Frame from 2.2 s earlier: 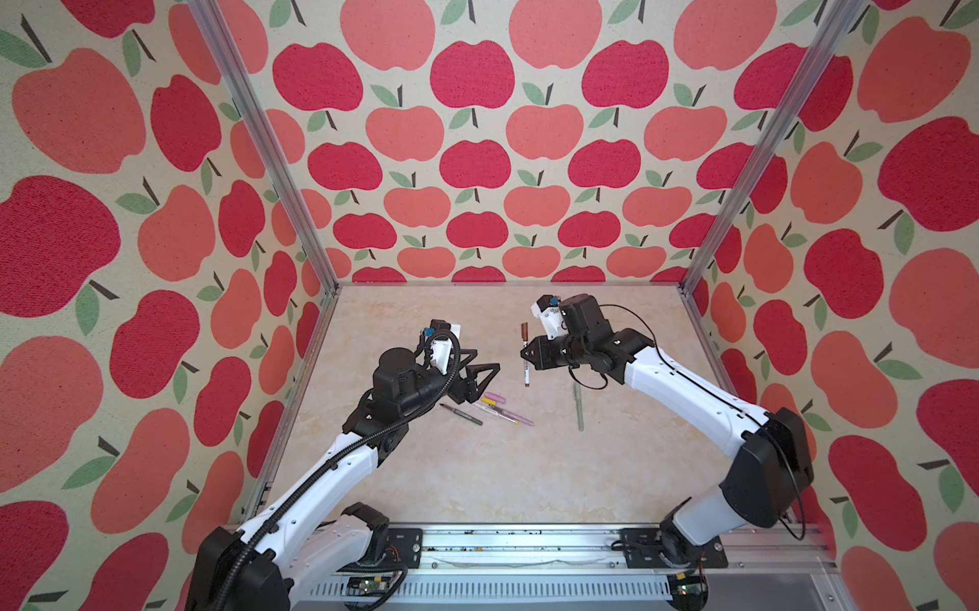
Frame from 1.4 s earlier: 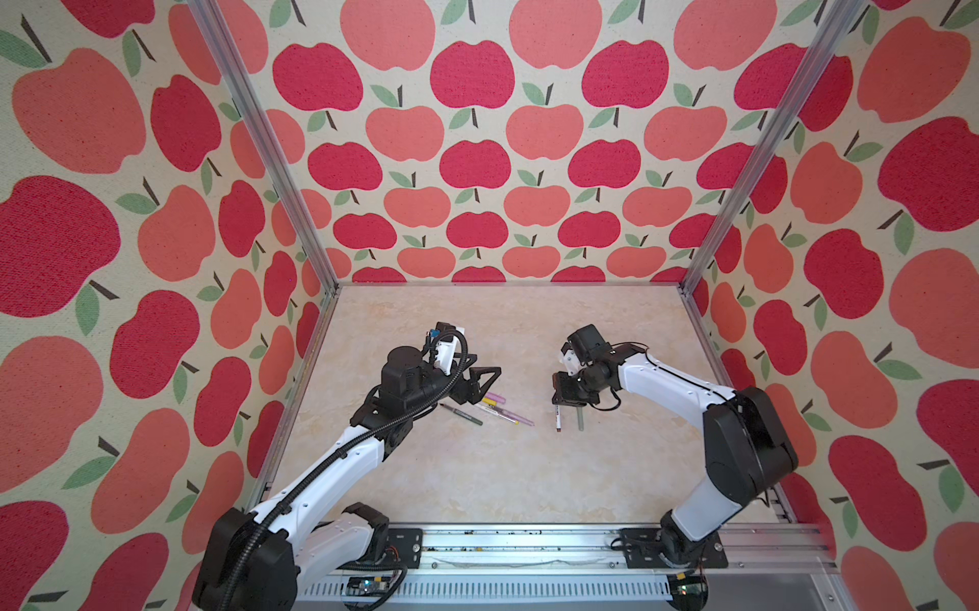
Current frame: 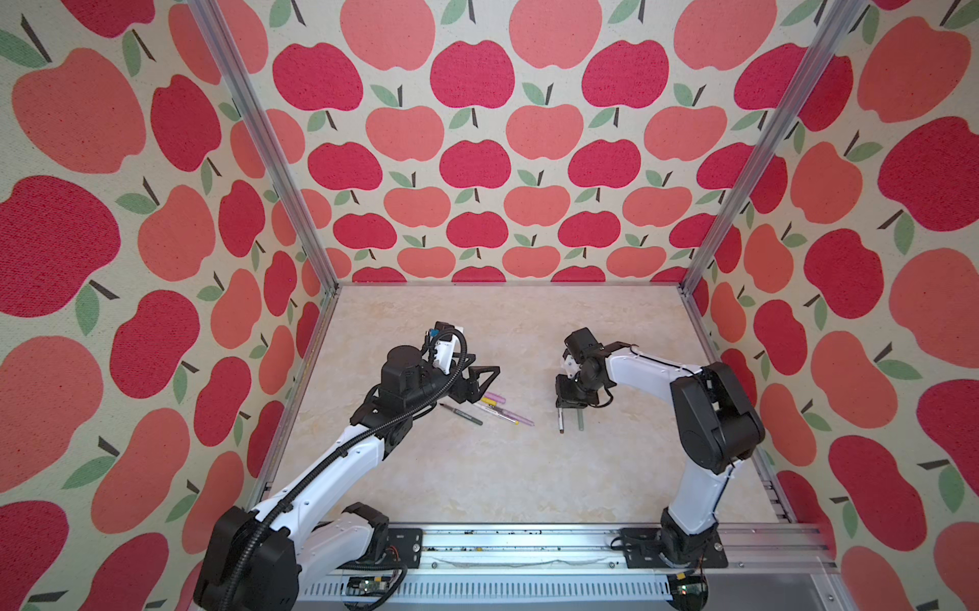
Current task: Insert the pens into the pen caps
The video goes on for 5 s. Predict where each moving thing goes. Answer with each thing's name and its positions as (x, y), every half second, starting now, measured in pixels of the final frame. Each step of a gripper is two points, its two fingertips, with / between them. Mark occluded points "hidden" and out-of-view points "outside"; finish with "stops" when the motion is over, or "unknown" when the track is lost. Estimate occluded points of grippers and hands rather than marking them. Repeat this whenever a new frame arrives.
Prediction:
left gripper: (499, 368)/(476, 356) (499, 368)/(474, 356) (477, 363)/(460, 358) (455, 358)/(446, 361) (429, 365)/(419, 369) (404, 379)/(389, 379) (410, 377)/(393, 377) (418, 374)/(399, 374) stops
right gripper: (555, 405)/(563, 405) (555, 405)/(566, 405) (536, 399)/(547, 403) (516, 393)/(528, 401) (487, 394)/(500, 403) (460, 400)/(474, 409) (484, 409)/(498, 418) (510, 413)/(524, 423) (509, 419)/(525, 428) (506, 422)/(521, 432) (496, 424)/(512, 435)

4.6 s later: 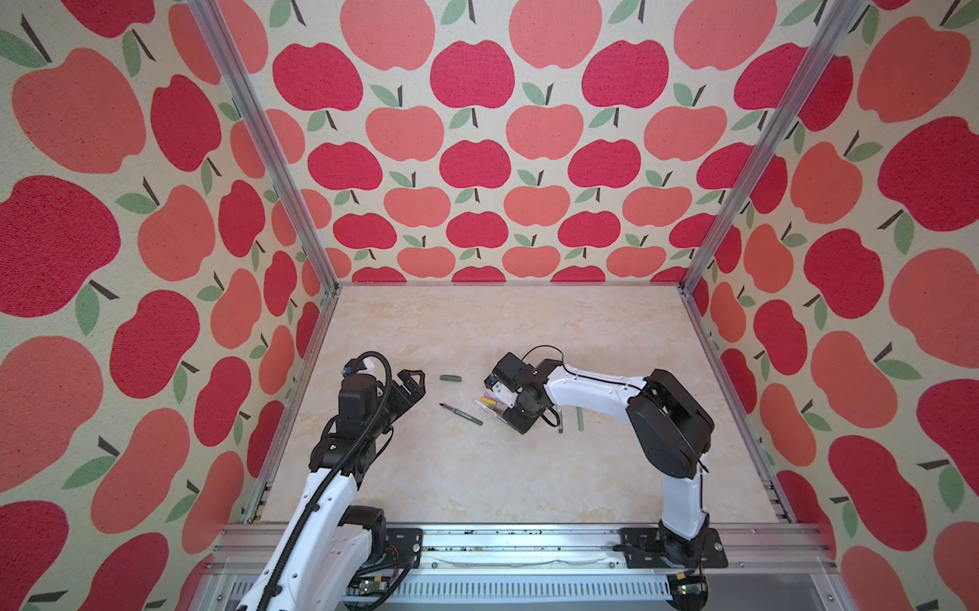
pink pen: (511, 414) (506, 419) (503, 423) (503, 423) (503, 423) (500, 390) (495, 350) (488, 337) (480, 343) stops
left gripper: (422, 371)/(404, 371) (422, 371)/(402, 371) (422, 371)/(402, 371) (421, 370)/(401, 371) (423, 368)/(403, 370) (446, 369)/(429, 368) (472, 372)/(460, 367) (484, 368)/(475, 364) stops
right gripper: (505, 423)/(520, 432) (494, 425)/(509, 435) (489, 422)/(503, 431) (493, 424)/(503, 430) (497, 426)/(503, 429) (494, 389)/(498, 389) (490, 344)/(492, 340) (482, 330)/(485, 326) (476, 335)/(479, 332) stops

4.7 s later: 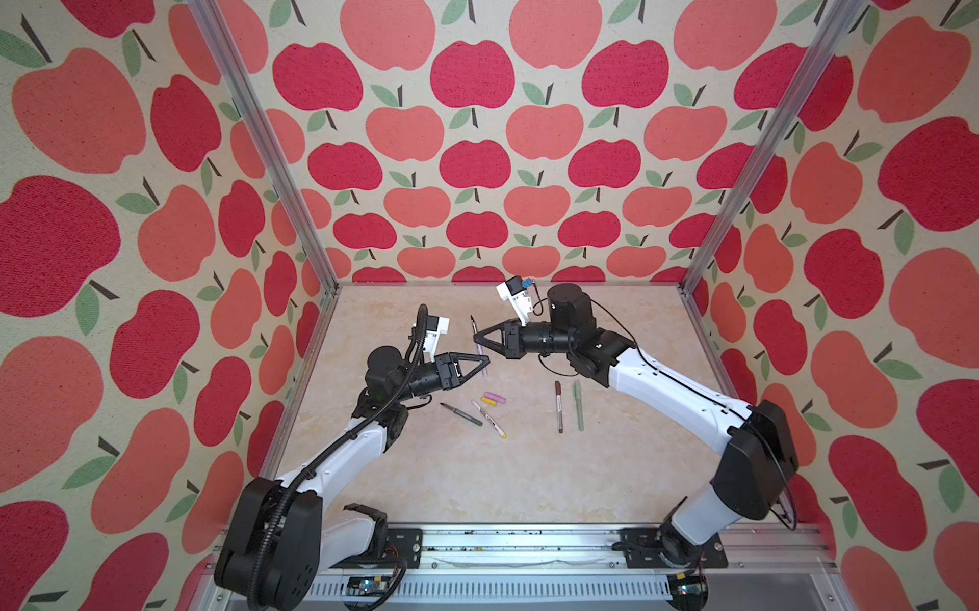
pink pen: (479, 345) (473, 350) (467, 354) (460, 366) (455, 376) (454, 376) (454, 375) (454, 374) (454, 374) (461, 376) (471, 377)
pink pen cap: (494, 397) (494, 397) (494, 397) (494, 397) (494, 397) (494, 397) hidden hidden hidden hidden (513, 357)
left gripper: (489, 360)/(485, 357) (484, 365)/(480, 362) (478, 370)/(474, 367) (469, 382)/(466, 379) (463, 393)/(460, 390) (462, 393)/(459, 390) (462, 392)/(459, 389) (463, 391)/(460, 388) (463, 391)/(460, 388) (469, 392)/(466, 389) (479, 393)/(476, 390)
right gripper: (473, 338)/(476, 333) (475, 338)/(480, 333) (478, 339)/(484, 333) (488, 358)/(496, 359) (494, 383)/(506, 392) (490, 396)/(504, 406) (486, 395)/(501, 405) (482, 394)/(494, 403) (488, 399)/(494, 403) (500, 375)/(505, 379) (509, 351)/(513, 353)

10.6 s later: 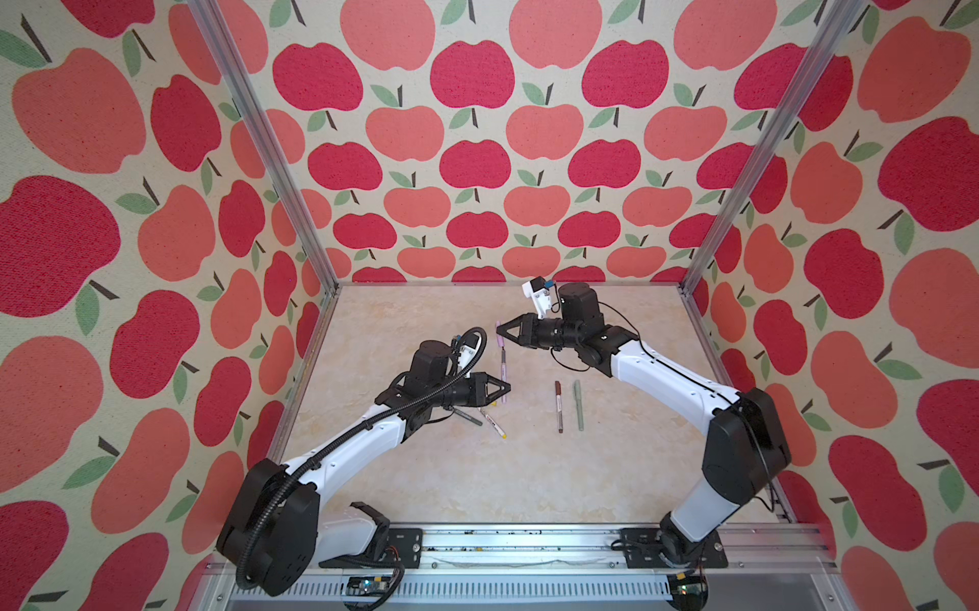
pink pen: (503, 373) (502, 371) (499, 369) (494, 367) (491, 364) (485, 371) (485, 375) (484, 375) (483, 373) (481, 368) (480, 364)
left gripper: (511, 388)/(508, 385) (510, 387)/(507, 384) (506, 383)/(503, 380) (502, 381)/(499, 378) (497, 379)/(494, 376) (491, 385)/(488, 382) (491, 389)/(488, 386) (490, 388)/(487, 385) (489, 386)/(486, 382) (485, 384)/(480, 381) (482, 382)/(477, 379)

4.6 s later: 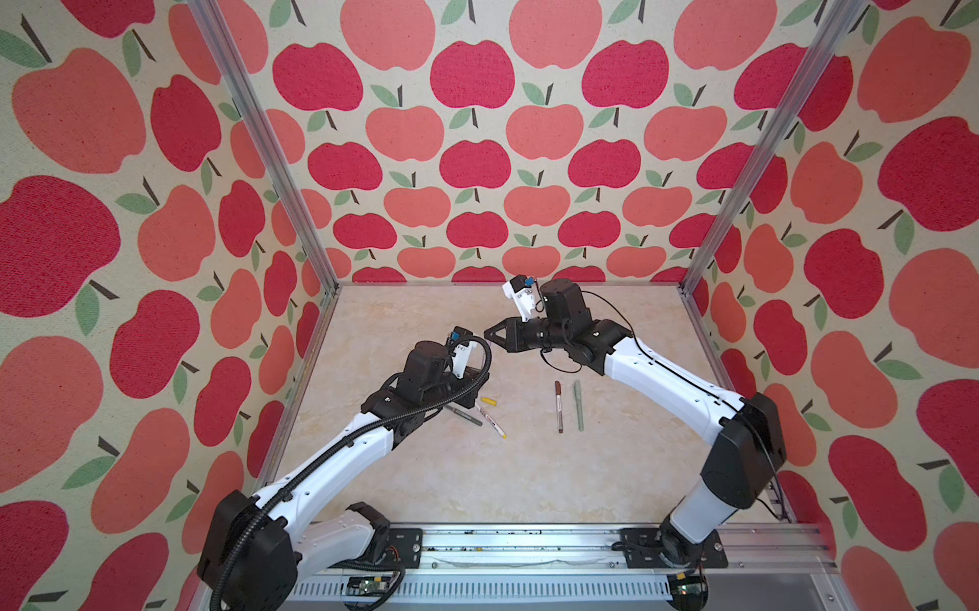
pink pen: (480, 367) (480, 363) (480, 362) (479, 361) (479, 357) (482, 338) (482, 339) (482, 339) (481, 339) (482, 338) (492, 331)
pink pen cap: (486, 342) (486, 339) (486, 337) (486, 336) (486, 333) (482, 310) (482, 312) (482, 312) (481, 311) (482, 310) (493, 305)
left gripper: (483, 383)/(479, 380) (481, 381)/(477, 378) (480, 379)/(475, 376) (479, 378)/(474, 375) (479, 376)/(474, 373) (488, 347)/(483, 344) (489, 348)/(485, 345) (489, 350)/(485, 347) (488, 350)/(483, 347) (489, 351)/(481, 345) (498, 358)/(478, 349)

